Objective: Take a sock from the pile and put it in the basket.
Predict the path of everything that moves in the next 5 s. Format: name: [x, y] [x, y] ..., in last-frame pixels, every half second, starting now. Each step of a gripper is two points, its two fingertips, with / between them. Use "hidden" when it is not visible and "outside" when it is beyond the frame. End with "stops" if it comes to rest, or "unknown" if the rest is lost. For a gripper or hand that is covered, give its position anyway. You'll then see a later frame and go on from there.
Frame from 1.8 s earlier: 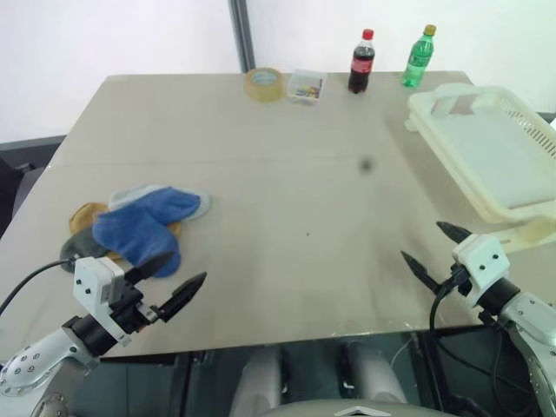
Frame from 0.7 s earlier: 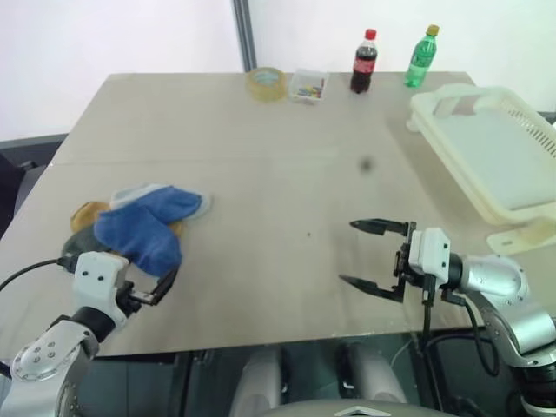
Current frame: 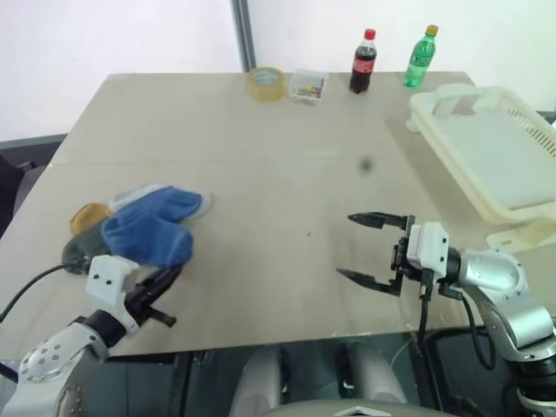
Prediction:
blue sock: [148, 239] [243, 231] [302, 226] [305, 224] [297, 226] [301, 233] [316, 239] [322, 247] stops
blue sock: [152, 213] [148, 214] [150, 214] [156, 211] [154, 210] [146, 213] [156, 210] [155, 209] [157, 209] [158, 208] [239, 194]
light grey sock: [161, 202] [157, 203] [160, 202] [167, 199] [165, 198] [157, 200] [166, 197] [166, 197] [166, 197] [166, 196] [243, 186]
dark grey-green sock: [103, 241] [99, 243] [101, 242] [108, 238] [106, 238] [99, 241] [107, 237] [107, 237] [107, 236] [108, 235] [196, 208]
mustard yellow sock: [128, 226] [124, 228] [127, 226] [133, 222] [131, 222] [123, 225] [132, 220] [132, 220] [133, 219] [133, 219] [219, 207]
mustard yellow sock: [122, 235] [119, 239] [121, 238] [128, 234] [126, 233] [118, 236] [126, 232] [126, 232] [126, 231] [127, 230] [211, 212]
left gripper: [176, 264]/[182, 265] [236, 235]/[248, 242] [269, 220]/[284, 230] [264, 224]/[272, 229] [290, 216]/[295, 220] [297, 201]/[306, 210] [290, 233]/[295, 238] [259, 213]/[275, 223] [198, 197]/[223, 205] [199, 193]/[205, 195] [272, 187]/[277, 189]
right gripper: [336, 269]/[347, 216] [342, 253]/[360, 205] [344, 242]/[366, 198] [342, 239]/[364, 194] [340, 230]/[366, 189] [337, 225]/[364, 190] [340, 235]/[349, 225] [346, 252]/[353, 231] [331, 235]/[341, 209] [328, 228]/[340, 202] [334, 222]/[347, 198]

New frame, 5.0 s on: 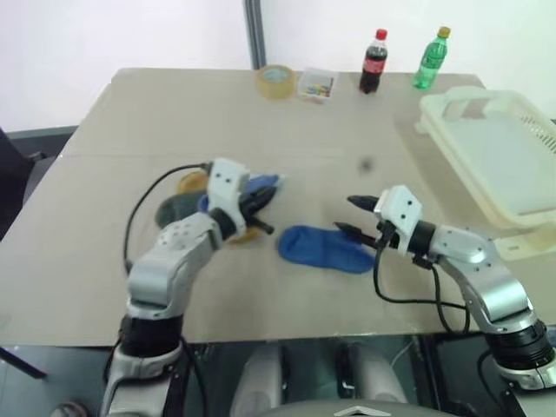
blue sock: [239, 194] [183, 198] [154, 200] [165, 199] [164, 198] [165, 198] [166, 198] [165, 198] [164, 198] [168, 197] [175, 196]
light grey sock: [243, 186] [190, 190] [162, 191] [171, 189] [171, 189] [171, 189] [171, 189] [172, 189] [173, 189] [175, 188] [178, 188]
dark grey-green sock: [196, 208] [141, 219] [111, 224] [116, 219] stops
mustard yellow sock: [219, 207] [167, 212] [138, 213] [140, 209] stops
mustard yellow sock: [211, 212] [156, 218] [124, 221] [127, 218] stops
left gripper: [272, 187]/[277, 189] [212, 187]/[217, 189] [179, 189]/[191, 192] [183, 188]/[212, 193] [196, 187]/[207, 190] [199, 185]/[205, 187] [189, 183]/[213, 188] [190, 186]/[209, 190] [194, 190]/[202, 192] [194, 190]/[206, 193] [192, 189]/[213, 193]
right gripper: [334, 222]/[347, 198] [339, 222]/[353, 198] [340, 221]/[354, 197] [331, 222]/[344, 195] [326, 227]/[343, 185] [326, 225]/[346, 180] [327, 223]/[348, 179] stops

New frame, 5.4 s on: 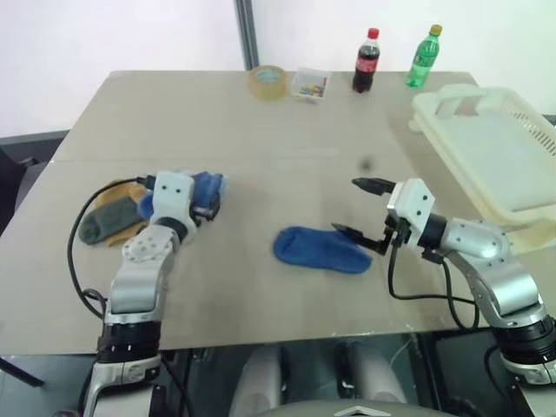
blue sock: [180, 195] [179, 196] [176, 195] [180, 194] [182, 197] [182, 198] [180, 197] [179, 196] [181, 194] [291, 199] [351, 210]
light grey sock: [181, 188] [181, 188] [180, 187] [184, 187] [188, 188] stops
mustard yellow sock: [144, 208] [144, 208] [144, 208] [144, 208] [147, 209] [149, 209] stops
left gripper: [190, 189]/[219, 194] [199, 181]/[218, 185] [204, 177]/[211, 179] [189, 176]/[212, 179] [201, 181]/[232, 184] [199, 182]/[229, 186] [192, 184]/[220, 187] [193, 183]/[214, 186] [210, 177]/[216, 179] [297, 182]/[307, 188] [318, 185]/[334, 197]
right gripper: [331, 223]/[352, 180] [331, 223]/[352, 180] [331, 223]/[352, 180] [330, 223]/[351, 179] [331, 223]/[351, 180] [332, 226]/[351, 183] [333, 229]/[351, 185] [334, 231]/[352, 185] [335, 229]/[354, 184] [348, 218]/[372, 180] [365, 210]/[390, 183]

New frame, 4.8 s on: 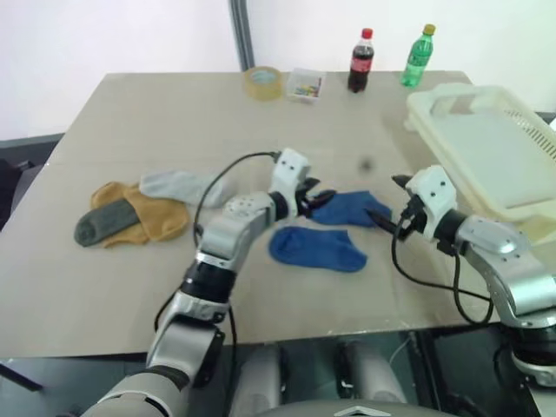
blue sock: [318, 249] [325, 249] [318, 249] [320, 249] [320, 249] [323, 250] [346, 258] [375, 271] [376, 268] [367, 266] [366, 265]
blue sock: [349, 209] [354, 210] [335, 194] [323, 235] [319, 245] [322, 246] [345, 254] [374, 267] [374, 265] [366, 264] [365, 262]
dark grey-green sock: [115, 220] [123, 215] [110, 222] [115, 218] [114, 219] [118, 217] [122, 215] stops
mustard yellow sock: [125, 217] [134, 212] [121, 218] [126, 215] [125, 216] [128, 214] [132, 213] stops
left gripper: [320, 180]/[337, 192] [316, 194]/[330, 204] [300, 181]/[304, 184] [284, 221]/[289, 225] [267, 229]/[281, 246] [282, 235]/[301, 258] [320, 241]/[338, 266] [358, 255]/[374, 283] [356, 248]/[372, 280] [340, 238]/[353, 272] [333, 249]/[342, 276]
right gripper: [364, 209]/[391, 177] [367, 211]/[387, 193] [356, 190]/[362, 184] [349, 233]/[354, 224] [336, 242]/[343, 227] [328, 247]/[339, 234] [350, 269]/[363, 253] [380, 300]/[395, 276] [383, 274]/[407, 244] [377, 256]/[406, 236] [379, 261]/[403, 236]

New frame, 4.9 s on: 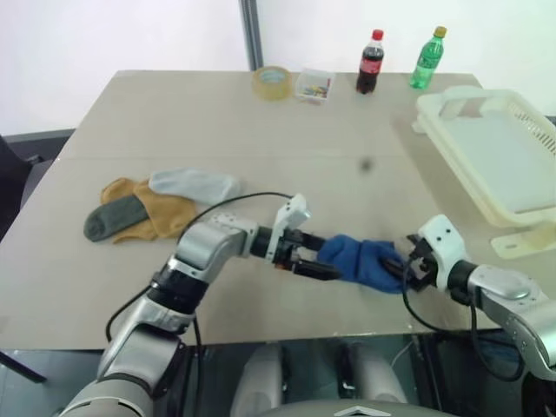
blue sock: [366, 265] [367, 265] [344, 256] [341, 254] [344, 254] [348, 257] [351, 257] [354, 259] [359, 259] [365, 261] [404, 221]
blue sock: [365, 262] [366, 262] [343, 253] [340, 251] [343, 252] [348, 254] [350, 255] [353, 256] [358, 257] [364, 258] [403, 219]
light grey sock: [196, 186] [193, 188] [177, 193] [186, 191] [189, 190] [190, 189] [191, 188] stops
dark grey-green sock: [123, 215] [120, 217] [103, 227] [112, 223] [115, 221] [116, 219] [117, 218] [119, 218] [123, 215] [126, 214] [122, 217]
mustard yellow sock: [158, 207] [155, 209] [139, 218] [148, 214] [151, 212] [152, 211] [153, 210] [154, 209] [157, 208] [161, 207] [157, 210]
mustard yellow sock: [135, 212] [130, 215] [115, 224] [123, 221] [126, 218] [127, 217] [129, 216] [130, 215] [134, 213] [137, 212] [133, 215]
left gripper: [334, 247]/[342, 275] [333, 256]/[339, 281] [318, 256]/[327, 281] [314, 247]/[326, 271] [318, 255]/[329, 279] [321, 250]/[333, 272] [331, 253]/[342, 275] [343, 258]/[353, 281] [349, 258]/[360, 285] [326, 254]/[336, 284] [332, 226]/[347, 256]
right gripper: [381, 261]/[406, 236] [375, 263]/[394, 235] [340, 253]/[355, 222] [337, 252]/[352, 221] [338, 252]/[352, 221] [343, 253]/[358, 223] [348, 256]/[360, 225] [355, 261]/[363, 227] [355, 245]/[374, 218] [353, 259]/[373, 235] [392, 221]/[409, 202]

